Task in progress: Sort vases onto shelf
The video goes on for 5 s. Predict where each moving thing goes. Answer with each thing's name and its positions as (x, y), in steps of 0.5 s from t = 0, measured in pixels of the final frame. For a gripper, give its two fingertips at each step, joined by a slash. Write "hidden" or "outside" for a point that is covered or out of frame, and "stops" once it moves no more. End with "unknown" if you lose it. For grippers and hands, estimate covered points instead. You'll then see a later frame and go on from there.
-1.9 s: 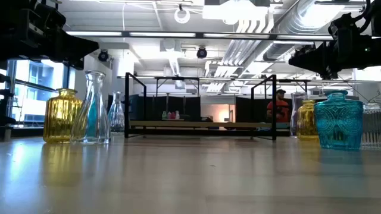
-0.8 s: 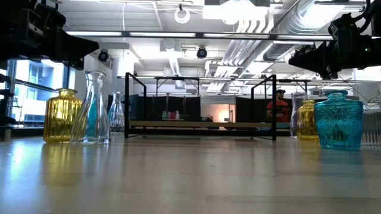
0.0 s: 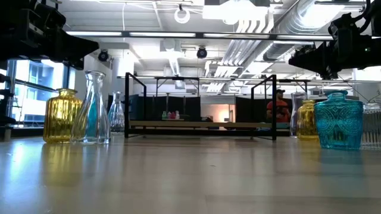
clear glass vase: (298, 115) (298, 115) (298, 115) (298, 115) (298, 115) (298, 115) (298, 115) (297, 105) (285, 71) (266, 79) (246, 87)
robot's left gripper: (99, 46)/(99, 46) (99, 43)/(99, 43) (102, 41)/(102, 41) (104, 44)/(104, 44) (104, 44)/(104, 44) (103, 39)/(103, 39) (103, 38)/(103, 38) (103, 38)/(103, 38) (103, 38)/(103, 38) (103, 34)/(103, 34) (103, 34)/(103, 34)
robot's right gripper: (289, 63)/(289, 63) (289, 49)/(289, 49) (292, 43)/(292, 43) (286, 61)/(298, 64) (288, 88)/(307, 89) (287, 97)/(305, 98) (286, 104)/(301, 105) (290, 99)/(301, 99) (275, 43)/(285, 44) (229, 39)/(237, 40) (221, 72)/(230, 72)

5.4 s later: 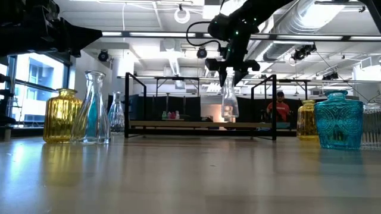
clear glass vase: (230, 93) (232, 100) (233, 101) (238, 102) stops
robot's left gripper: (103, 34)/(103, 34) (103, 34)/(103, 34) (103, 34)/(103, 34) (103, 34)/(103, 34) (103, 35)/(103, 35) (103, 35)/(103, 35) (103, 35)/(103, 35) (103, 37)/(103, 37) (102, 41)/(102, 41) (106, 52)/(106, 52) (100, 67)/(100, 67)
robot's right gripper: (221, 87)/(230, 87) (224, 91)/(233, 91) (225, 91)/(238, 90) (232, 81)/(244, 79) (233, 70)/(241, 69) (236, 89)/(237, 89) (240, 90)/(241, 90) (240, 88)/(240, 88) (206, 78)/(206, 78) (187, 62)/(187, 62) (196, 62)/(196, 62)

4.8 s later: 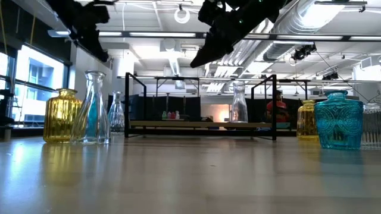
teal patterned glass vase: (93, 117) (93, 117) (93, 117) (93, 117) (91, 109) (98, 75) (140, 38) (168, 74) (173, 95) (175, 99) (176, 100)
robot's left gripper: (105, 62)/(105, 62) (97, 83)/(97, 83) (93, 93)/(94, 94) (92, 100)/(93, 101) (88, 97)/(89, 98) (97, 60)/(97, 60) (134, 19)/(134, 19) (171, 58)/(171, 58) (172, 81)/(173, 81) (178, 85)/(178, 85) (178, 82)/(181, 82)
robot's right gripper: (191, 66)/(191, 66) (209, 52)/(209, 52) (230, 40)/(230, 40) (231, 36)/(231, 36) (231, 36)/(231, 36) (231, 37)/(231, 37) (230, 35)/(230, 35) (231, 34)/(231, 34) (234, 30)/(234, 30) stops

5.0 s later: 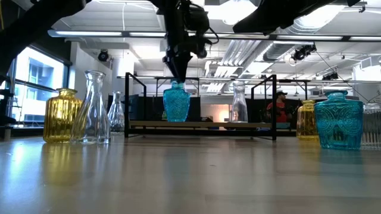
teal patterned glass vase: (176, 100) (176, 100) (176, 100) (176, 100) (176, 100) (176, 100) (176, 100) (176, 100) (176, 100) (186, 97) (197, 96)
robot's left gripper: (178, 82)/(181, 82) (179, 59)/(181, 58) (193, 40)/(194, 39) (197, 47)/(197, 47) (162, 34)/(162, 34) (140, 40)/(140, 40) (135, 52)/(135, 52) stops
robot's right gripper: (235, 29)/(235, 29) (235, 29)/(235, 29) (235, 30)/(235, 30) (234, 29)/(234, 29) (215, 25)/(215, 25) (180, 44)/(188, 48) (170, 73)/(182, 75) (168, 78)/(180, 81) (169, 85)/(179, 87) (176, 84)/(183, 84) (199, 82)/(202, 82)

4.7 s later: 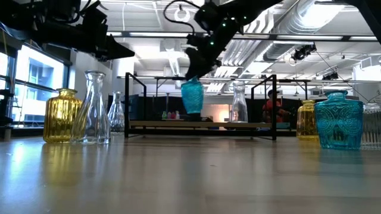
teal patterned glass vase: (192, 95) (200, 98) (208, 101) (209, 105) (211, 105) stops
robot's right gripper: (188, 79)/(193, 79) (203, 84)/(206, 85) (203, 87)/(206, 89) (205, 93)/(208, 94) (208, 93)/(211, 93) (212, 91)/(216, 91) (211, 91)/(218, 91) (214, 87)/(221, 87) (200, 70)/(204, 70) (204, 71)/(205, 71) (214, 79)/(214, 79)

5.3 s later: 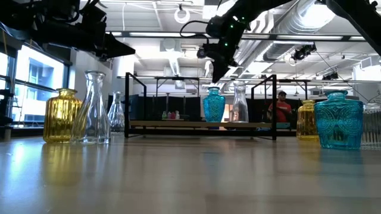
robot's right gripper: (213, 83)/(213, 83) (213, 86)/(213, 86) (216, 90)/(216, 90) (216, 88)/(216, 88) (208, 75)/(208, 75) (214, 98)/(214, 98) (212, 102)/(212, 102) (209, 100)/(209, 100) (196, 89)/(196, 89) (208, 57)/(208, 57) (245, 45)/(247, 47)

